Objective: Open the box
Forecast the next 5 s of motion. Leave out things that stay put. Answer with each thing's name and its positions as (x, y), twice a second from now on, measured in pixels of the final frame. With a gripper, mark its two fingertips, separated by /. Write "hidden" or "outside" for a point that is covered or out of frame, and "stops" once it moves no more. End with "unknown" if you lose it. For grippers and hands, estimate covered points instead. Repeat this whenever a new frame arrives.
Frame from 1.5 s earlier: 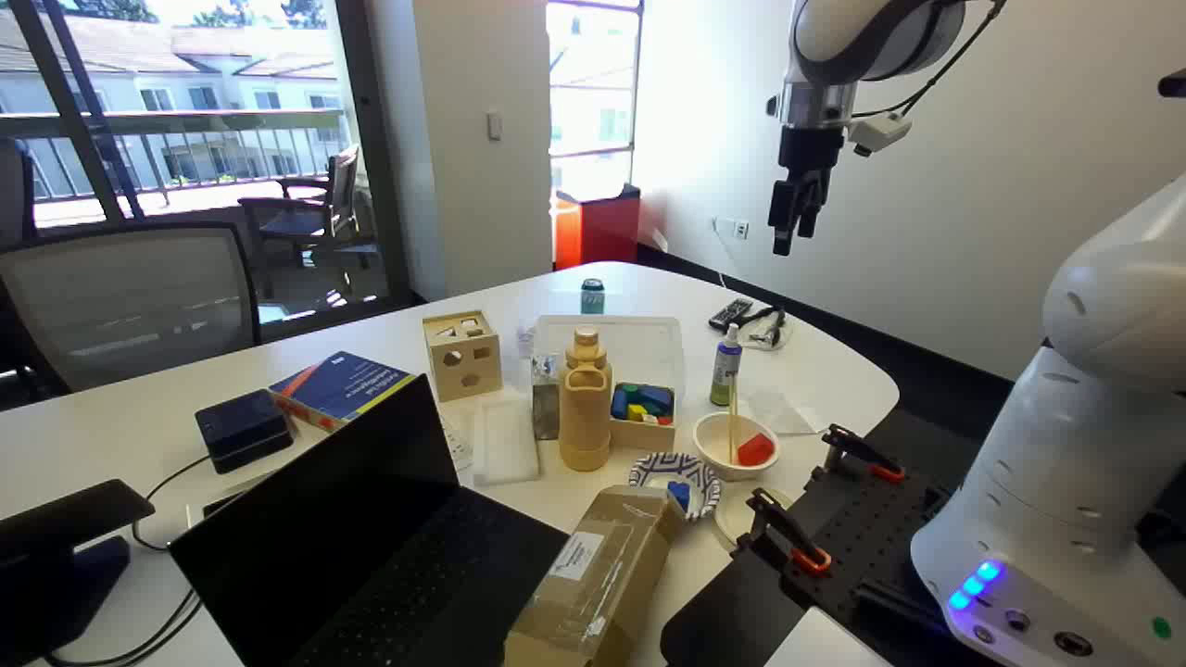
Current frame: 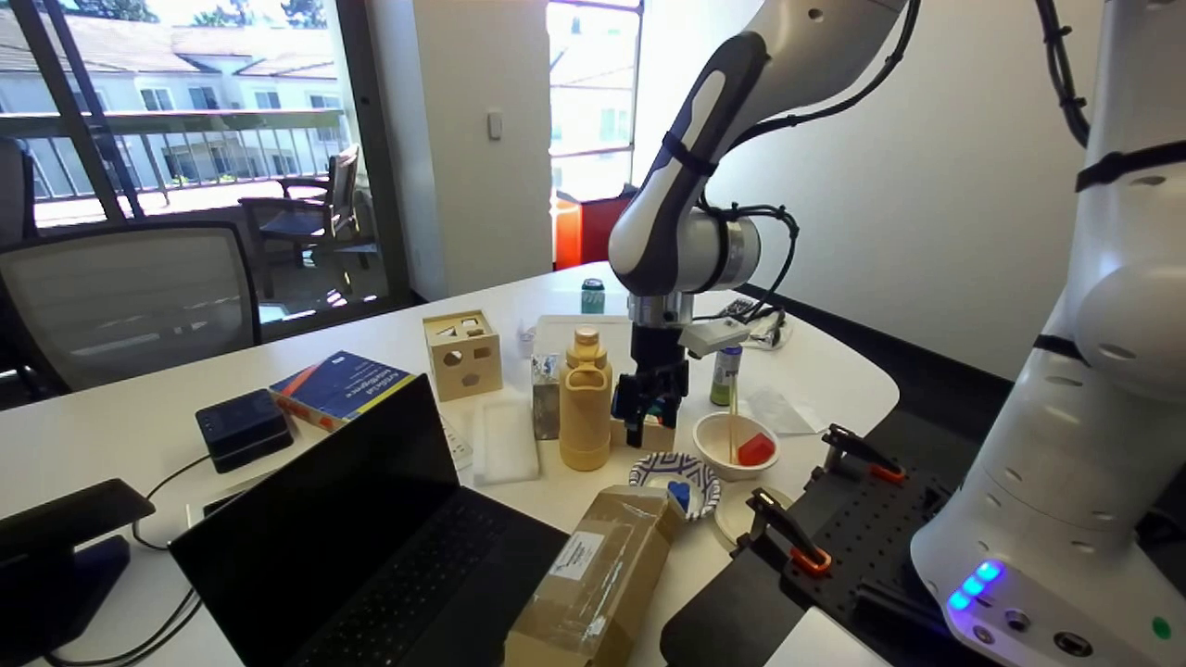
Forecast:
brown cardboard box: (597, 582) (597, 582) (597, 582) (597, 582) (596, 581) (595, 580) (593, 580) (586, 580) (574, 579) (558, 577) (546, 576)
gripper: (667, 426)/(636, 444) (690, 463)/(655, 477) (701, 487)/(668, 497) (686, 505)/(655, 508) (673, 509)/(645, 507) (663, 492)/(639, 489) (655, 492)/(637, 488) (632, 481)/(615, 478) (608, 476)/(591, 477) (566, 467)/(543, 477) (552, 463)/(524, 486)

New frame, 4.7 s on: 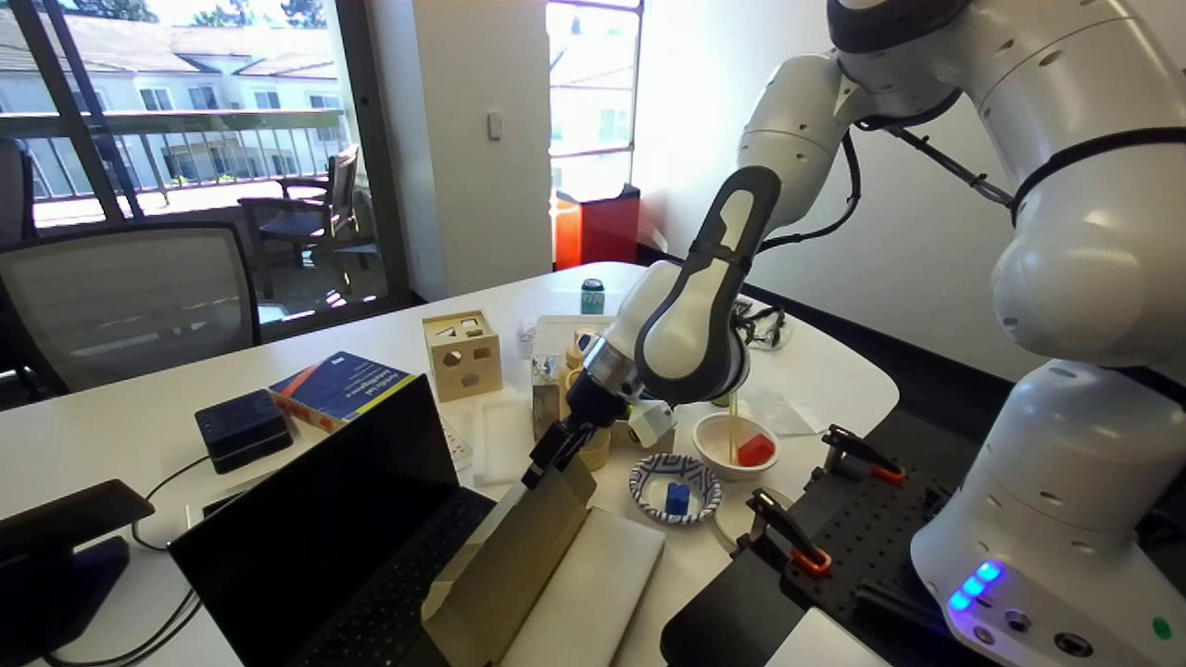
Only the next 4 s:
gripper: (557, 465)/(531, 482) (553, 463)/(525, 491) (556, 470)/(529, 505) (553, 491)/(531, 533) (555, 507)/(534, 555) (554, 512)/(534, 560) (555, 509)/(536, 557) (555, 492)/(538, 540) (566, 481)/(553, 529)

